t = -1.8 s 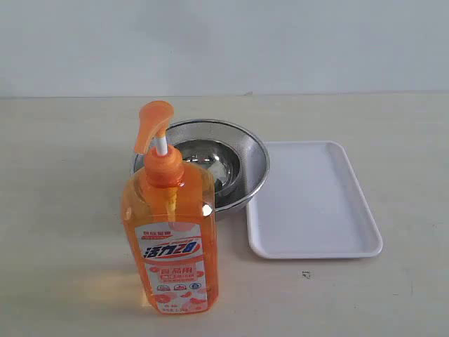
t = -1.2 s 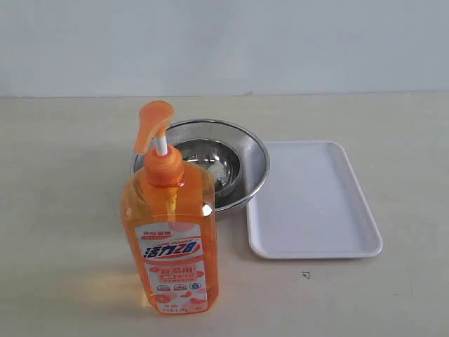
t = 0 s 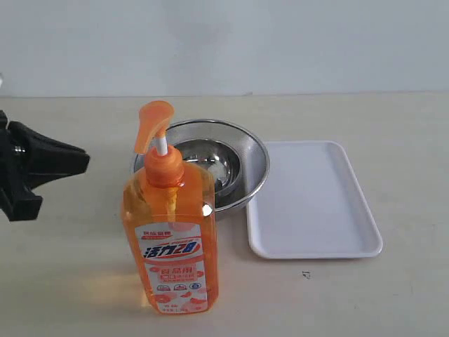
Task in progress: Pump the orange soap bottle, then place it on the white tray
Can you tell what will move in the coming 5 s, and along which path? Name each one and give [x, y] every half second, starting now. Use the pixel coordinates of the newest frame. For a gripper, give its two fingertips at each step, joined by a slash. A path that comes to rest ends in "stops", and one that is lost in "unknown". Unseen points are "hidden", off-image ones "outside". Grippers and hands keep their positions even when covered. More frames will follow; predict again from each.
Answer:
robot's left gripper: [82, 157]/[84, 159] [89, 274]/[91, 276] [93, 270]/[95, 273] [73, 208]/[75, 210] [111, 255]/[111, 259] [110, 243]/[119, 277] [107, 210]/[130, 260] [106, 210]/[130, 258] [105, 203]/[131, 246] [111, 214]/[129, 275] [99, 192]/[124, 248]

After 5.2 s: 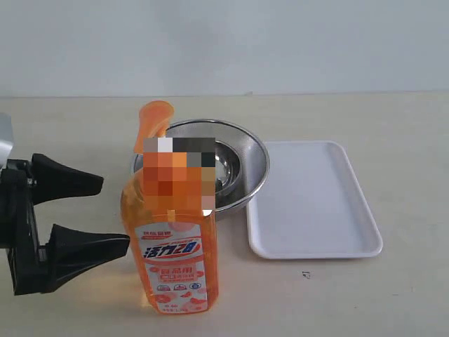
orange soap pump bottle: [170, 221] [171, 220] [170, 221] [176, 224] [180, 222] [184, 224] [185, 226] [170, 189] [125, 105] [60, 82] [53, 106]
robot's left gripper: [102, 185]/[126, 242] [127, 184]/[140, 238] [171, 194]/[172, 251] [199, 200]/[198, 253] [199, 201]/[199, 247] [200, 202]/[200, 242] [201, 200]/[201, 238] [198, 166]/[202, 203] [139, 71]/[162, 109] [14, 40]/[64, 60] [40, 98]/[85, 116]

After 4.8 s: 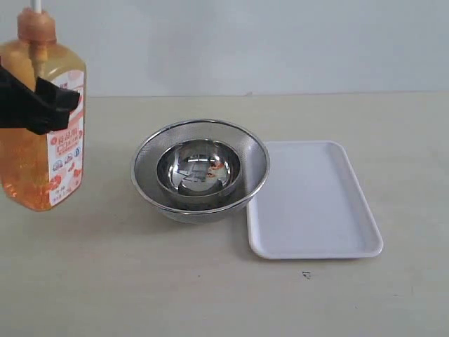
orange soap pump bottle: [39, 107] [73, 103] [70, 118] [82, 123] [94, 128] [100, 131] [97, 131] [99, 131] [107, 131] [107, 131] [112, 128]
robot's left gripper: [24, 79]/[72, 96] [60, 77]/[102, 94] [48, 99]/[93, 107] [70, 102]/[114, 116] [71, 105]/[116, 120] [77, 109]/[122, 122] [75, 108]/[120, 122] [79, 109]/[124, 123] [88, 110]/[133, 125] [89, 108]/[134, 123] [95, 105]/[139, 119]
robot's right gripper: outside outside outside outside [118, 13]/[118, 13] [98, 45]/[98, 45] [115, 54]/[115, 53] outside [112, 18]/[112, 18] [105, 6]/[105, 6] [107, 5]/[107, 5]

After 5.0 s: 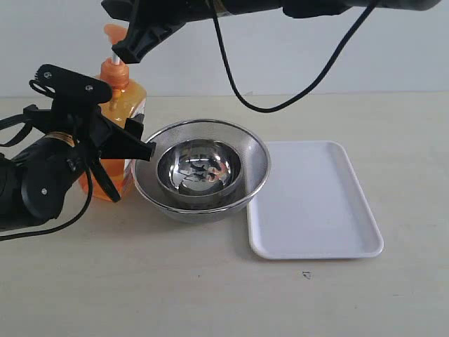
robot's right gripper: [107, 5]/[107, 5] [110, 24]/[110, 24] [103, 32]/[104, 32] [108, 41]/[108, 41] [109, 40]/[109, 40] [109, 40]/[109, 40] [111, 39]/[111, 39] [117, 32]/[117, 32] [109, 4]/[109, 4] [116, 14]/[116, 14] [122, 30]/[122, 30]

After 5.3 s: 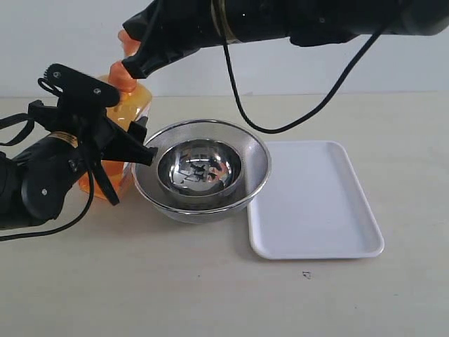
orange soap pump bottle: [115, 131] [114, 130] [114, 130] [113, 130] [113, 130] [114, 130] [92, 119] [98, 60] [208, 56] [311, 55] [324, 97]
robot's left gripper: [100, 105]/[143, 122] [100, 104]/[143, 122] [100, 104]/[142, 122] [100, 104]/[142, 122] [99, 104]/[142, 122] [99, 104]/[142, 121] [74, 98]/[121, 112] outside/[97, 12] outside [301, 20]/[350, 45] [331, 86]/[375, 111]
robot's right gripper: [129, 42]/[129, 42] [125, 50]/[125, 50] [125, 52]/[125, 52] [125, 54]/[125, 54] [124, 55]/[124, 55] [121, 3]/[121, 3] outside [375, 15]/[375, 15] outside outside outside

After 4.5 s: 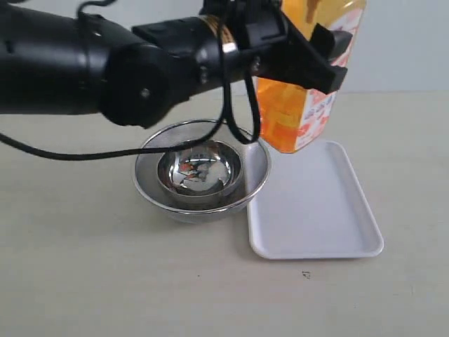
orange soap pump bottle: [310, 53] [323, 94] [335, 136] [334, 143] stops
robot's left gripper: [297, 17]/[346, 42] [331, 84]/[375, 108] [325, 109]/[367, 133] [325, 90]/[383, 116] [326, 67]/[387, 96] [296, 64]/[351, 94] [282, 100]/[286, 103] [255, 85]/[257, 87] [287, 109]/[289, 111] [270, 109]/[272, 110] [288, 114]/[290, 115]
robot's right gripper: outside outside outside outside outside outside outside outside [428, 143]/[428, 143] [420, 120]/[420, 120] [380, 127]/[380, 127]

